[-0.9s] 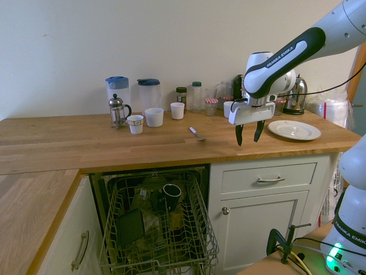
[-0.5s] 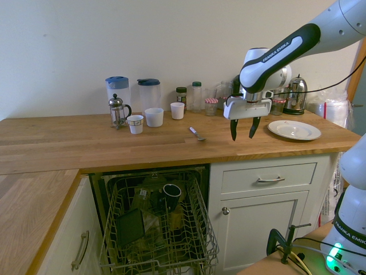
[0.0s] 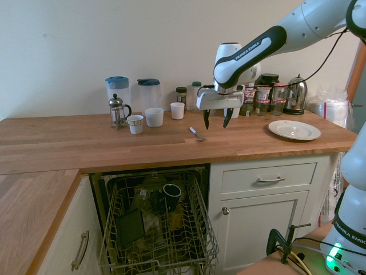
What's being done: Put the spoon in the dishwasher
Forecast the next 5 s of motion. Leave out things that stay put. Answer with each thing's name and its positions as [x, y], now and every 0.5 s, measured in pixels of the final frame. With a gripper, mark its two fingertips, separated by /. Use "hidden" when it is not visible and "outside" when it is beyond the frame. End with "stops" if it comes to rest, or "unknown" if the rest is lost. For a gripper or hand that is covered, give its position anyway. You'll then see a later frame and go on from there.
spoon with white handle: [197, 134] [197, 134] [197, 134] [197, 134] [197, 134] [196, 134] [196, 133] [193, 133] [190, 133] [188, 136] [192, 167]
robot gripper: [207, 129]/[224, 128] [196, 133]/[213, 132] [192, 136]/[208, 135] [192, 137]/[206, 137] [192, 138]/[204, 138] [195, 138]/[199, 137] [195, 136]/[197, 136] [192, 136]/[194, 136] [189, 135]/[192, 135] [187, 137]/[190, 137] [192, 170]/[194, 170]

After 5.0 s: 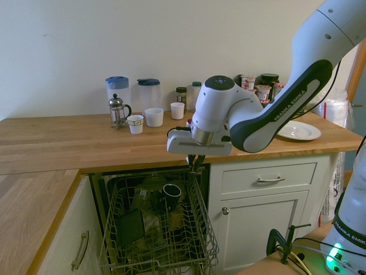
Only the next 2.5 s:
spoon with white handle: [192, 167] [189, 201] [184, 218] [188, 229] [187, 232] [176, 241]
robot gripper: [192, 170]/[194, 170] [188, 202]/[191, 202] [183, 220]/[186, 220] [187, 232]/[190, 232] [186, 233]/[191, 232] [182, 233]/[194, 231]

